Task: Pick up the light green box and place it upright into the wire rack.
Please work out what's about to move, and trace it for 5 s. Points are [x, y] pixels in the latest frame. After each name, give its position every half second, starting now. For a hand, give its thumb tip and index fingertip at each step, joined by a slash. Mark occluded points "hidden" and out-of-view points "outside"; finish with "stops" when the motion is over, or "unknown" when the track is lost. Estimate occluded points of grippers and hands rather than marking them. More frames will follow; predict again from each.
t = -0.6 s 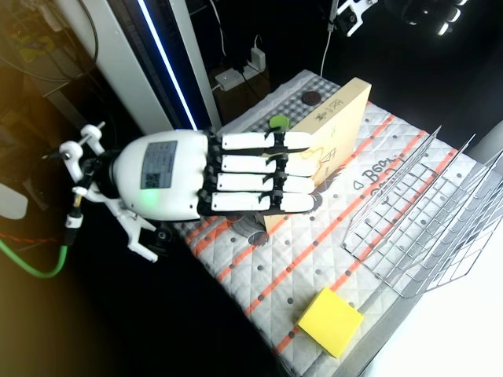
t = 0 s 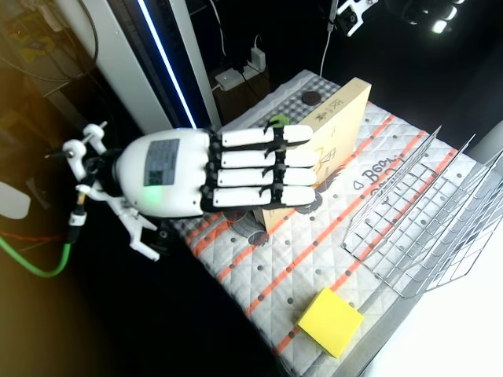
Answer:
cream box-like book: [308, 159] [308, 159] [308, 159] [308, 159] [309, 159] [309, 159] [307, 157] [309, 155] [312, 152] [324, 129] [338, 100]
left robot hand: [253, 138]/[313, 132] [267, 134]/[325, 123] [281, 130]/[338, 115] [290, 136]/[346, 120] [291, 145]/[347, 133] [288, 150]/[341, 147] [288, 152]/[328, 162] [291, 148]/[330, 160] [295, 144]/[333, 158] [302, 119]/[348, 131] [310, 89]/[365, 99]
right robot hand: [410, 22]/[436, 31] [410, 24]/[439, 35] [410, 26]/[442, 40] [409, 27]/[439, 42] [409, 27]/[438, 40] [409, 26]/[437, 39] [409, 26]/[436, 38] [408, 28]/[434, 41] [407, 30]/[433, 43] stops

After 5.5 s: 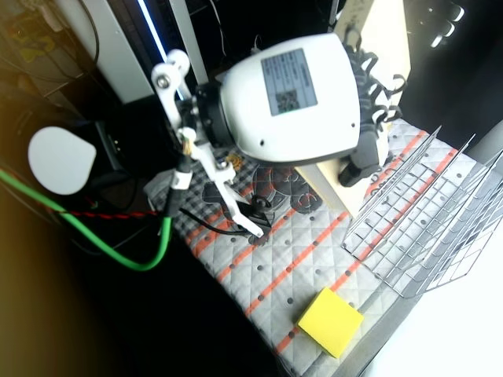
cream box-like book: [358, 100] [384, 113] [400, 108] [405, 115] [410, 130] [414, 145] [412, 158] [404, 181] stops
left robot hand: [327, 88]/[390, 97] [358, 104]/[418, 112] [373, 97]/[439, 106] [377, 106]/[442, 115] [383, 128]/[442, 141] [388, 147]/[442, 162] [385, 151]/[452, 164] [376, 143]/[498, 152] [363, 112]/[490, 99] [263, 110]/[340, 90] [234, 134]/[286, 134]
right robot hand: [409, 31]/[433, 46] [409, 31]/[433, 46] [408, 33]/[432, 47] [407, 35]/[430, 50] [406, 36]/[430, 51] [406, 37]/[429, 53] [406, 37]/[428, 53] [406, 37]/[428, 53] [406, 36]/[430, 52] [406, 25]/[435, 34] [395, 10]/[428, 9]

